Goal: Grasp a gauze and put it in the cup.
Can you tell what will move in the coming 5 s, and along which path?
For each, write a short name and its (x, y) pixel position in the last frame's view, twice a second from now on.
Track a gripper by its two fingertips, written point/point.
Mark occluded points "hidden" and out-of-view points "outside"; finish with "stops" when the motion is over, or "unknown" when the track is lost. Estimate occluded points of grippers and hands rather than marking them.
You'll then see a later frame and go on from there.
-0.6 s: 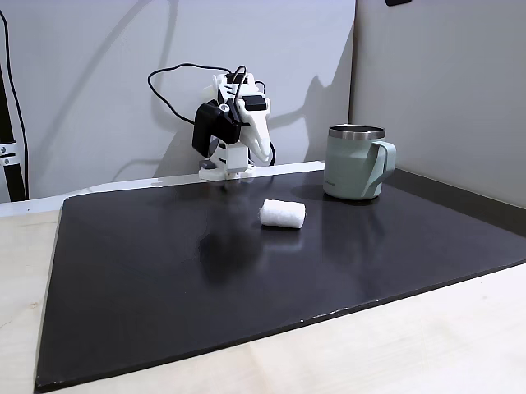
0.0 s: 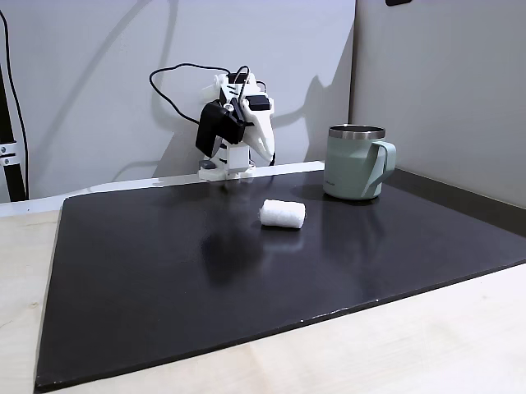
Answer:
white gauze roll: (282, 214) (282, 214) (282, 214) (282, 214) (282, 214) (282, 214) (281, 207) (306, 137) (321, 95) hidden hidden
white robot gripper: (273, 158)/(270, 162) (284, 141)/(281, 146) (291, 134)/(290, 139) (279, 169)/(287, 171) (280, 206)/(289, 200) (274, 229)/(285, 215) (274, 219)/(282, 212) (302, 149)/(302, 147) (329, 108)/(319, 110) (352, 111)/(330, 117) (375, 114)/(341, 123)

